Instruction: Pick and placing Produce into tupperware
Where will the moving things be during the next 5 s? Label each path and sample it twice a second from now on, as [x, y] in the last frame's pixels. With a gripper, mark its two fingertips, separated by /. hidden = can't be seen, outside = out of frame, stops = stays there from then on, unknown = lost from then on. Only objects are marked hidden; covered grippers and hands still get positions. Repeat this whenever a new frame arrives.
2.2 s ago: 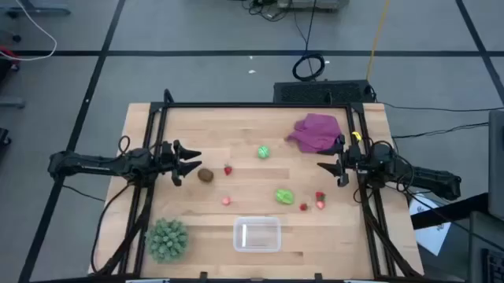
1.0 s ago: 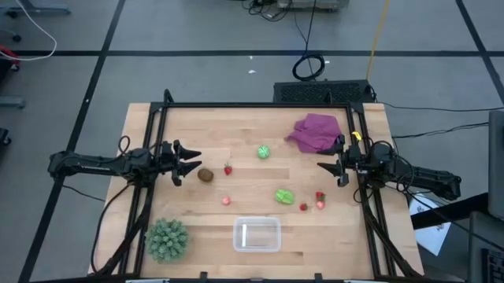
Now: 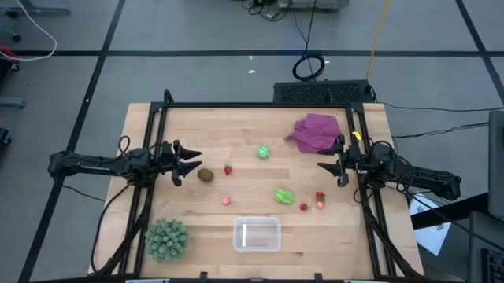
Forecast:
robot's left gripper: [202, 154]/[203, 163] [202, 154]/[203, 163] [202, 154]/[203, 163] [199, 148]/[199, 158] [183, 148]/[185, 158] stops
robot's right gripper: [316, 165]/[315, 155] [316, 164]/[315, 155] [322, 159]/[320, 149] [313, 149]/[313, 138] [262, 152]/[262, 142] [259, 145]/[263, 133] [258, 151]/[263, 137] [257, 150]/[263, 138] [255, 150]/[264, 142] [257, 149]/[266, 141] [258, 156]/[267, 147]

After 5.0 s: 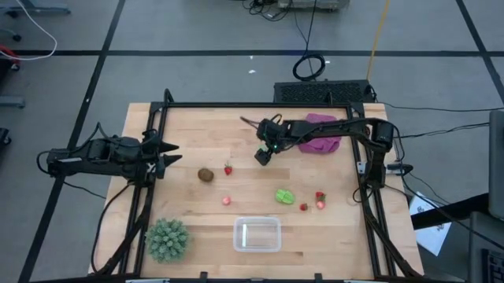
green striped toy watermelon: [263, 152] [259, 153] [255, 153] [256, 153] [256, 153] [255, 153] [255, 153] [252, 151] [252, 173] [255, 209] [264, 233]
robot's right gripper: [258, 156]/[267, 147] [255, 158]/[263, 148] [250, 156]/[258, 146] [250, 159]/[257, 149] [249, 160]/[256, 150] [249, 159]/[255, 151] [249, 159]/[255, 151] [247, 159]/[252, 151] [246, 176]/[249, 166] [251, 222]/[253, 210] [260, 242]/[261, 231]

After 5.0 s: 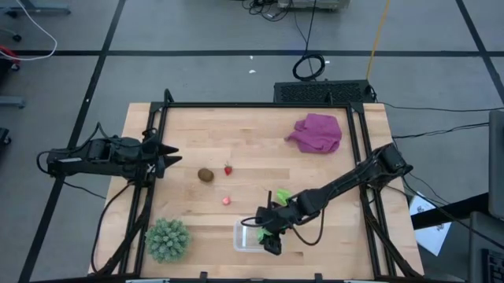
robot's left gripper: [180, 150]/[183, 158] [180, 150]/[183, 158] [179, 150]/[183, 158] [180, 150]/[183, 158] [180, 150]/[183, 158] [186, 151]/[188, 159] [197, 163]/[199, 173] [200, 171]/[199, 182] [207, 169]/[206, 180] [210, 169]/[209, 180] [206, 167]/[206, 179]
robot's right gripper: [260, 242]/[261, 231] [260, 235]/[262, 224] [260, 235]/[262, 224] [259, 236]/[262, 223] [242, 245]/[240, 230] [239, 180]/[240, 165] [255, 146]/[259, 130] stops

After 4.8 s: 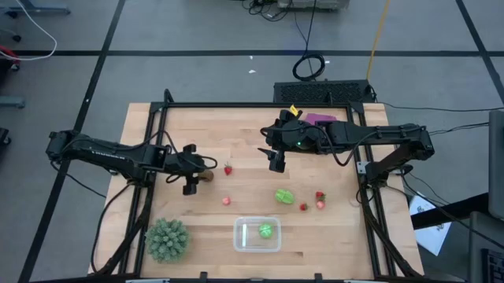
brown kiwi: [206, 175] [206, 175] [206, 175] [206, 174] [207, 173] [208, 173] [208, 174] [208, 174] [212, 177] [218, 184] [224, 190]
robot's left gripper: [207, 167]/[207, 178] [205, 162]/[205, 178] [203, 162]/[201, 179] [204, 162]/[202, 179] [205, 164]/[202, 180] [209, 165]/[205, 181] [210, 167]/[207, 181] [210, 168]/[207, 180] [210, 168]/[208, 179] [213, 167]/[210, 178] [225, 180]/[220, 193]
robot's right gripper: [258, 147]/[262, 131] [258, 147]/[262, 131] [258, 147]/[262, 131] [257, 146]/[261, 130] [257, 146]/[261, 130] [257, 146]/[261, 130] [256, 148]/[260, 132] [254, 148]/[258, 132] [254, 148]/[258, 132] [252, 146]/[256, 130] [255, 126]/[261, 109]

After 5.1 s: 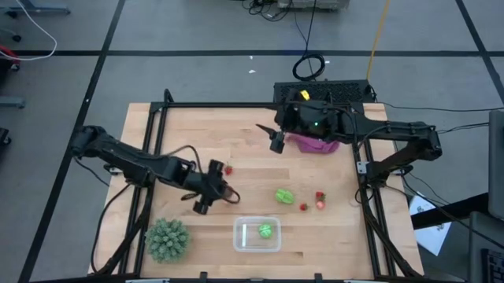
brown kiwi: [225, 191] [235, 207] [245, 224] hidden hidden hidden hidden hidden hidden hidden [246, 230]
robot's left gripper: [228, 185]/[223, 198] [246, 198]/[239, 210] [252, 218]/[245, 231] [250, 227]/[244, 240] [252, 226]/[247, 238] [253, 226]/[248, 239] [253, 225]/[247, 239] [253, 225]/[247, 239] [252, 224]/[246, 239] [233, 195]/[228, 210] [230, 175]/[227, 189]
robot's right gripper: [257, 123]/[263, 107] [265, 112]/[273, 96] [271, 105]/[279, 90] [270, 107]/[278, 92] [270, 107]/[278, 93] [269, 111]/[277, 96] [269, 111]/[277, 96] [269, 111]/[277, 96] [269, 111]/[277, 96] [269, 113]/[276, 98] [275, 113]/[283, 98]

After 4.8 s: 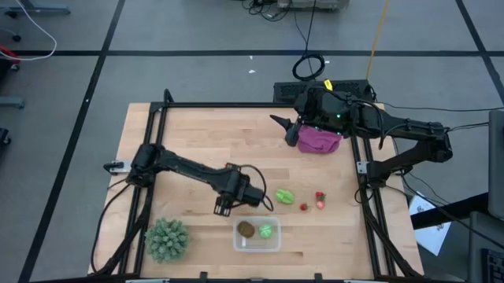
robot's left gripper: [228, 182]/[225, 196] [223, 166]/[222, 180] [226, 154]/[226, 167] [226, 158]/[227, 170] [229, 162]/[229, 174] [226, 163]/[226, 175] [228, 165]/[227, 176] [228, 167]/[227, 174] [228, 169]/[227, 175] [229, 167]/[229, 174] [236, 191]/[235, 198]
robot's right gripper: [271, 114]/[278, 99] [277, 111]/[285, 95] [277, 110]/[285, 94] [277, 111]/[285, 95] [277, 111]/[285, 95] [277, 111]/[285, 95] [277, 111]/[285, 95] [277, 111]/[285, 95] [277, 110]/[285, 94] [277, 109]/[285, 93] [281, 95]/[290, 80]

